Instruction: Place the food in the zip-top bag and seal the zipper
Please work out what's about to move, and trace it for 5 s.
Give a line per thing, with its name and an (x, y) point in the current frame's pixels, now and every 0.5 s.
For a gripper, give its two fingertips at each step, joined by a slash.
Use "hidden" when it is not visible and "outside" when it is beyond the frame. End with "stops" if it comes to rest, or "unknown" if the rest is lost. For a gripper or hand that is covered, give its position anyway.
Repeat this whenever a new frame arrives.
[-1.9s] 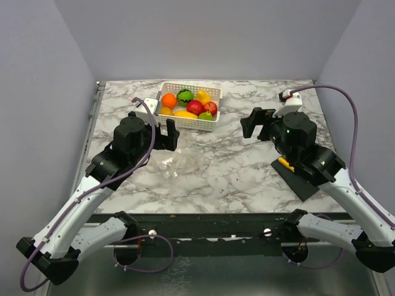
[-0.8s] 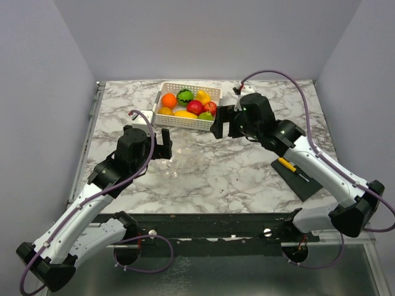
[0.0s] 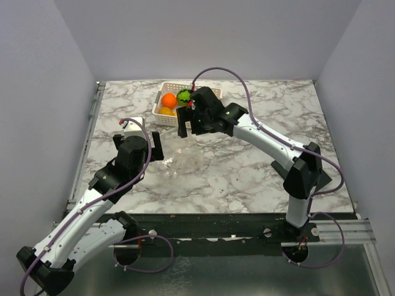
clear zip-top bag: (180, 154) (180, 154) (180, 155) (182, 157) (188, 161) (201, 169) (210, 172) (209, 169) (226, 167) (227, 166) (231, 163)
white basket with toy fruit: (188, 106) (188, 106) (188, 106) (188, 107) (193, 113) (198, 126) (202, 136) stops
small green watermelon: (185, 97) (185, 97) (185, 97) (185, 97) (186, 105) (189, 120) (193, 130) stops
round orange: (169, 101) (169, 101) (169, 101) (169, 101) (171, 110) (176, 128) (180, 141) stops
robot's left gripper: (135, 145)/(159, 143) (132, 145)/(157, 143) (132, 145)/(157, 143) (132, 145)/(157, 143) (132, 145)/(156, 143) (133, 145)/(157, 144) (133, 145)/(158, 144) (133, 145)/(158, 143) (137, 146)/(161, 145) (148, 148)/(170, 148) (168, 151)/(185, 154)
robot's right gripper: (179, 134)/(199, 130) (174, 143)/(194, 140) (175, 150)/(192, 147) (185, 151)/(185, 151) (195, 156)/(195, 156) (207, 158)/(207, 158) (216, 155)/(216, 155) (216, 144)/(216, 144) (228, 146)/(228, 146) (235, 148)/(235, 148) (243, 150)/(243, 150)

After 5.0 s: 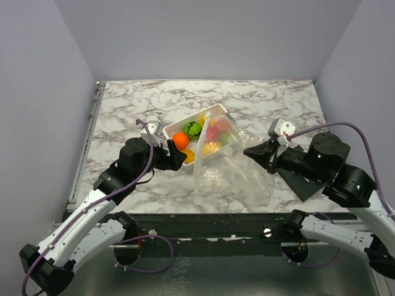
clear zip-top bag: (231, 163) (238, 166) (244, 173) (243, 176) (238, 173) (233, 171) (228, 169) (208, 154) (190, 145) (180, 142) (169, 140)
robot's left gripper: (169, 151)/(187, 155) (185, 151)/(196, 157) (190, 148)/(197, 157) (195, 152)/(197, 164) (196, 159)/(196, 171) (196, 164)/(196, 169) (196, 164)/(196, 164) (194, 150)/(194, 150) (180, 139)/(180, 139) (170, 137)/(170, 137) (161, 134)/(161, 134)
robot's right gripper: (244, 150)/(244, 150) (255, 155)/(255, 155) (264, 162)/(264, 162) (264, 166)/(264, 166) (259, 161)/(259, 161) (252, 159)/(252, 159) (251, 159)/(252, 154) (241, 158)/(247, 137) (218, 143)/(227, 130) (194, 127)/(207, 119) (170, 130)/(187, 123)

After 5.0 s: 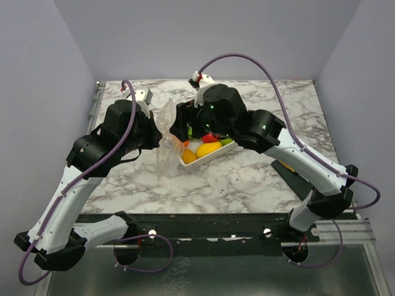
clear zip-top bag: (169, 139) (165, 141) (160, 143) (153, 154) (149, 160) stops
robot's left gripper: (162, 134)/(162, 134) (159, 136)/(159, 136) (153, 137)/(153, 137) (146, 141)/(146, 141) (142, 142)/(142, 142) (140, 146)/(140, 146) (141, 147)/(141, 147) (141, 144)/(141, 144) stops
robot's right gripper: (171, 130)/(187, 122) (164, 132)/(180, 127) (170, 134)/(172, 133) (179, 143)/(179, 143) (182, 146)/(182, 146) (178, 148)/(183, 146) (177, 139)/(188, 136) (201, 144)/(215, 143) (204, 150)/(222, 154) (210, 145)/(224, 154) (210, 149)/(220, 156)

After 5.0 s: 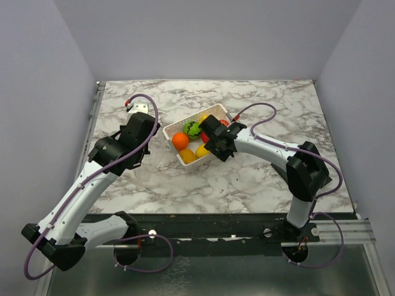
white basket with toy fruit: (202, 136) (199, 139) (201, 145) (210, 154) (220, 158) (223, 159) stops
small green watermelon: (193, 130) (186, 135) (189, 145) (196, 159) (206, 166) (210, 168) stops
round orange: (180, 141) (176, 147) (185, 160) (201, 175) (215, 182) (220, 183) stops
robot's left gripper: (138, 143)/(138, 143) (137, 143)/(137, 143) (137, 143)/(137, 143) (138, 143)/(138, 143) (140, 144)/(140, 144) (141, 143)/(141, 143) (145, 143)/(145, 143) (152, 148)/(152, 148) (155, 150)/(155, 150) stops
robot's right gripper: (210, 149)/(219, 156) (216, 152)/(216, 153) (223, 153)/(224, 153) (233, 155)/(233, 155) (246, 155)/(246, 155) (244, 153)/(251, 151) (235, 146)/(247, 143) (220, 151)/(235, 148) (209, 159)/(227, 157) (207, 162)/(226, 163) (204, 165)/(223, 167)

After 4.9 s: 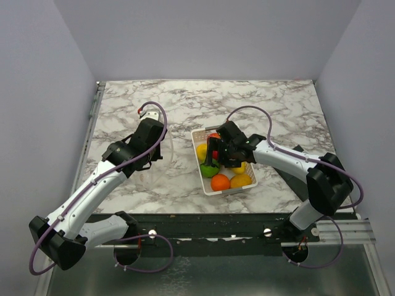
clear zip-top bag: (154, 160) (154, 160) (156, 160) (158, 160) (160, 161) (161, 162) (162, 162) stops
small green watermelon: (210, 168) (210, 167) (208, 159) (199, 153) (182, 153) (173, 158) (159, 163) (154, 167) stops
robot's left gripper: (155, 150)/(155, 150) (155, 151)/(155, 151) (157, 152)/(157, 152) (161, 152)/(161, 152) (164, 151)/(164, 151) (167, 149)/(167, 149) stops
robot's right gripper: (206, 164)/(225, 166) (206, 166)/(220, 168) (211, 162)/(226, 164) (199, 156)/(214, 153) (181, 155)/(195, 149) (173, 160)/(186, 153) (171, 164)/(188, 154) (175, 161)/(194, 150) (197, 155)/(218, 148) (213, 171)/(234, 166) (212, 180)/(233, 175)

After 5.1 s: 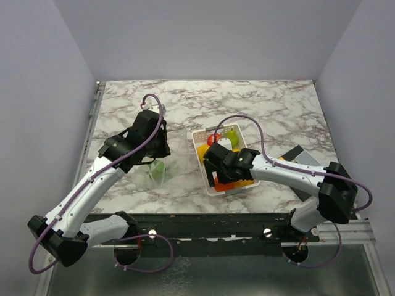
round orange: (223, 183) (222, 177) (221, 171) (216, 163) (198, 152) (185, 148) (180, 155) (170, 170) (163, 175) (160, 178) (160, 178)
robot's right gripper: (212, 182)/(233, 177) (216, 185)/(231, 180) (217, 177)/(231, 174) (214, 163)/(228, 159) (197, 155)/(210, 150) (182, 150)/(194, 145) (177, 155)/(189, 151) (173, 155)/(191, 151) (174, 151)/(193, 147) (183, 153)/(198, 151) (184, 160)/(193, 160)

